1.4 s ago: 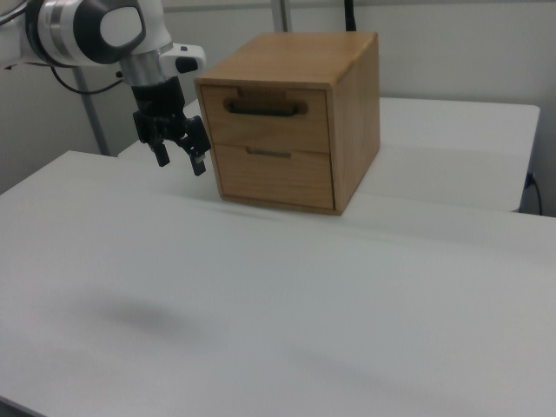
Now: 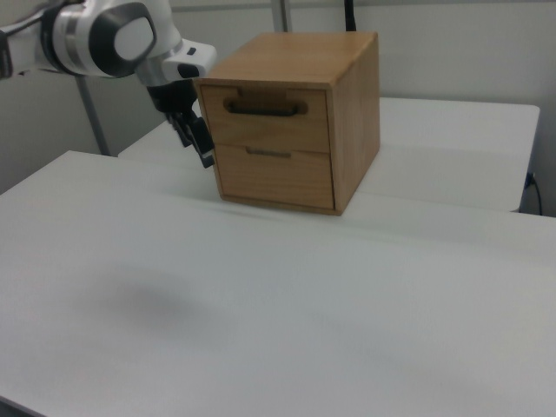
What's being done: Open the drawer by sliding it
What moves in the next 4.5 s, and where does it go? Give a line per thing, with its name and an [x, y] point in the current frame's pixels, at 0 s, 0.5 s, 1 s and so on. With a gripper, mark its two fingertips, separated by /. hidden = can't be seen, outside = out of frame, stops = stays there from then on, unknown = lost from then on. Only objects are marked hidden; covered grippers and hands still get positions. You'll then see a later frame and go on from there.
wooden drawer with black handle: [283, 102] [283, 102] [283, 102] [282, 104] [280, 106] [278, 109] [269, 119] [256, 134] [244, 148] [239, 153]
robot gripper: [187, 144]/[208, 164] [220, 124]/[226, 154] [249, 109]/[250, 143] [265, 103]/[264, 135] [264, 108]/[264, 131] [263, 113]/[264, 127] [252, 127]/[253, 138] [236, 146]/[237, 157] [219, 164]/[220, 176] [202, 171]/[204, 183]

